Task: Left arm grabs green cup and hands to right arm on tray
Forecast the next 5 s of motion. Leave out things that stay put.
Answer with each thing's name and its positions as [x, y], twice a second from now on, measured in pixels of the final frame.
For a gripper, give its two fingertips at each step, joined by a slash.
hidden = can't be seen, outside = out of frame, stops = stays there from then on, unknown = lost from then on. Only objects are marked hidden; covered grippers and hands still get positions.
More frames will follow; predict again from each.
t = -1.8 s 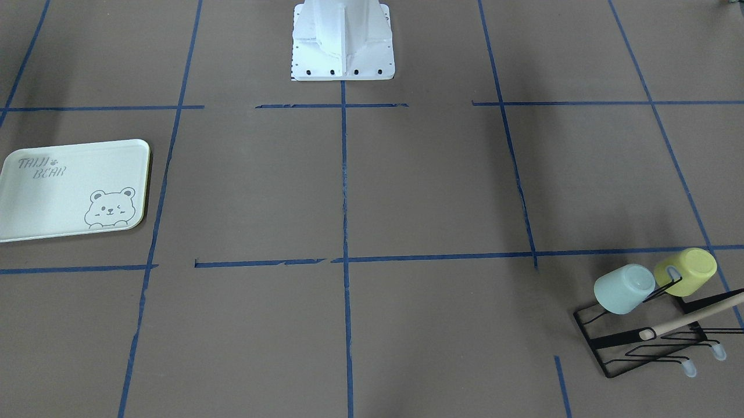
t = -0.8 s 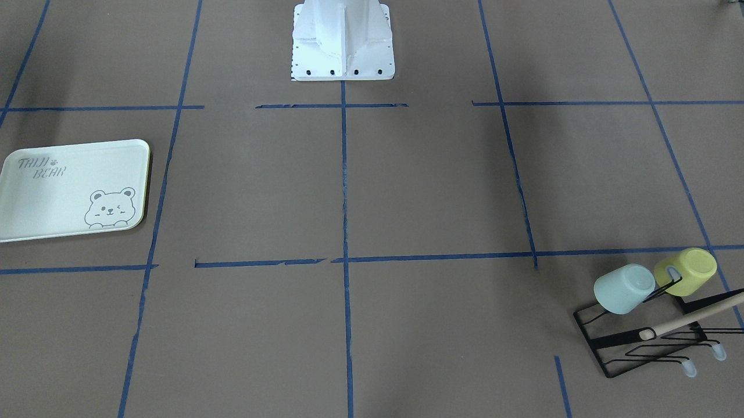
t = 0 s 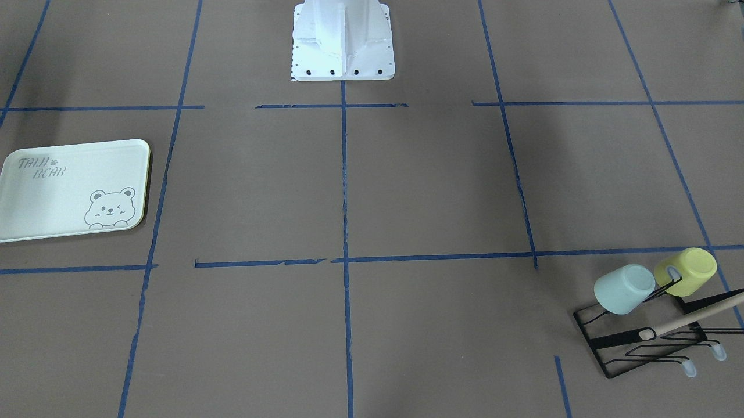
robot's left gripper: outside [733, 216]/[685, 219] [673, 253]/[625, 261] [679, 275]/[630, 283] [671, 287]/[623, 294] [661, 288]/[614, 294] [656, 288]/[610, 295] [654, 292]/[609, 298] stops

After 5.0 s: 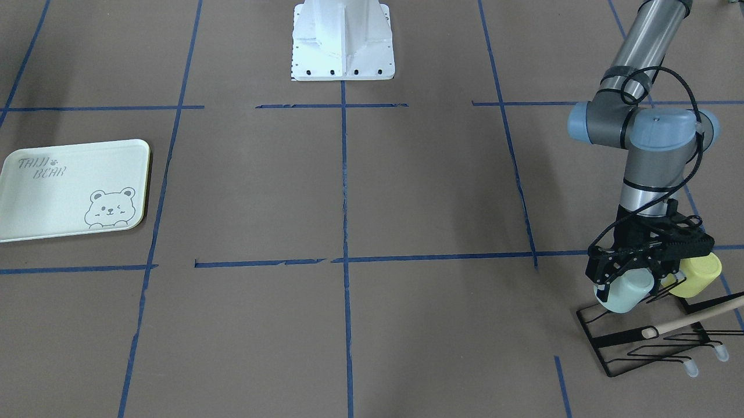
pale green cup: [624, 289] [625, 289] [625, 288] [626, 287] [628, 282] [630, 276] [633, 273] [636, 270] [562, 233] [463, 185] [422, 154]
robot's left gripper: [649, 294]/[603, 299] [651, 293]/[605, 298] [651, 292]/[605, 298] [650, 292]/[605, 297] [643, 294]/[611, 298] [651, 284]/[617, 287] [690, 285]/[653, 290] [682, 281]/[648, 286] [594, 256]/[571, 259] [475, 202]/[460, 199] [407, 160]/[396, 153]
robot's right gripper: outside outside outside outside outside outside outside outside outside [26, 151]/outside [122, 135]/[91, 164]

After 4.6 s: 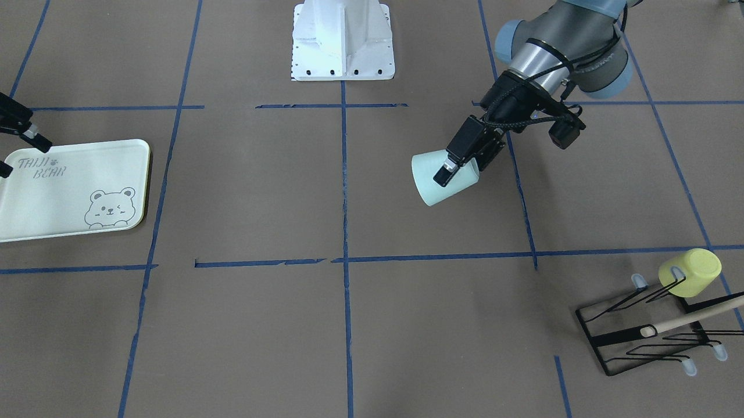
pale green cup: [444, 175] [417, 149] [390, 124] [367, 101] [361, 91] [355, 81] [349, 80] stops
robot's left gripper: [457, 191]/[444, 187] [398, 154]/[387, 145] [378, 131]/[368, 117] [369, 122]/[360, 106] [361, 110]/[356, 94] [353, 102]/[348, 86] [345, 100]/[340, 85] stops
robot's right gripper: [44, 150]/[8, 173] [141, 128]/[112, 160] [241, 83]/[225, 124] [290, 47]/[282, 91] [303, 35]/[300, 79] [305, 38]/[302, 80] [319, 47]/[314, 85] [328, 48]/[322, 84] [334, 45]/[329, 80] [339, 51]/[334, 77] [343, 53]/[339, 71]

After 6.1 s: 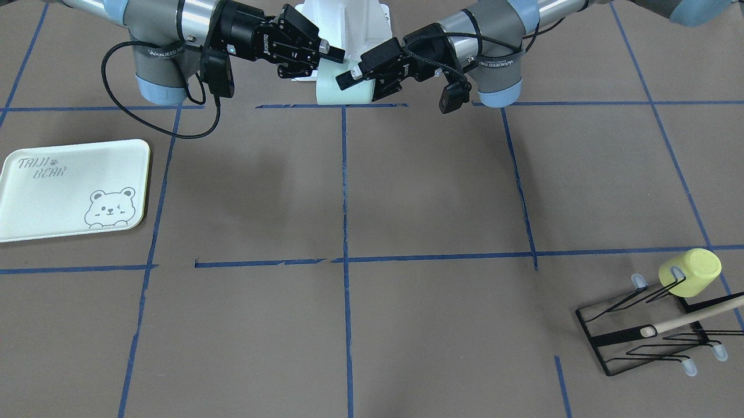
pale green cup: [344, 79] [343, 81] [343, 78] [343, 74] [334, 86] [309, 123] [265, 141] [210, 153] [97, 169] [41, 175] [15, 175]
robot's left gripper: [343, 100]/[339, 85] [348, 101]/[342, 81] [350, 104]/[344, 83] [357, 113]/[352, 92] [368, 126]/[363, 106] [407, 181]/[391, 170] [479, 202]/[449, 201] [551, 162]/[506, 161] [655, 136]/[604, 131] outside/[728, 118] outside
robot's right gripper: [345, 58]/[343, 67] [344, 62]/[343, 64] [345, 58]/[345, 60] [346, 54]/[346, 55] [342, 56]/[341, 58] [322, 101]/[321, 102] [279, 140]/[278, 140] [228, 141]/[226, 141] [126, 154]/[123, 155] [22, 152]/[20, 152] outside

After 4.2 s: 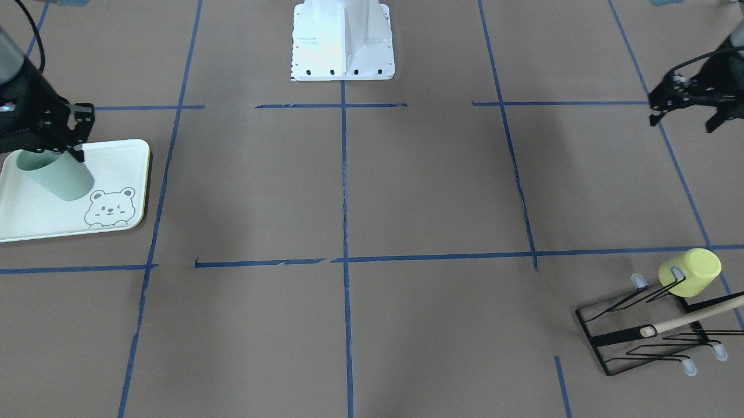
pale green cup: [57, 174] [31, 175] [6, 175] [16, 176] [36, 177] [57, 178] [64, 180] stops
robot's left gripper: [703, 129]/[651, 123] outside outside stops
robot's right gripper: [83, 158]/[81, 158] [2, 147]/outside outside [65, 171]/[63, 171] [85, 168]/[83, 169] [81, 167]/[78, 167] [90, 169]/[69, 173] [99, 157]/[51, 166] [4, 141]/outside outside outside

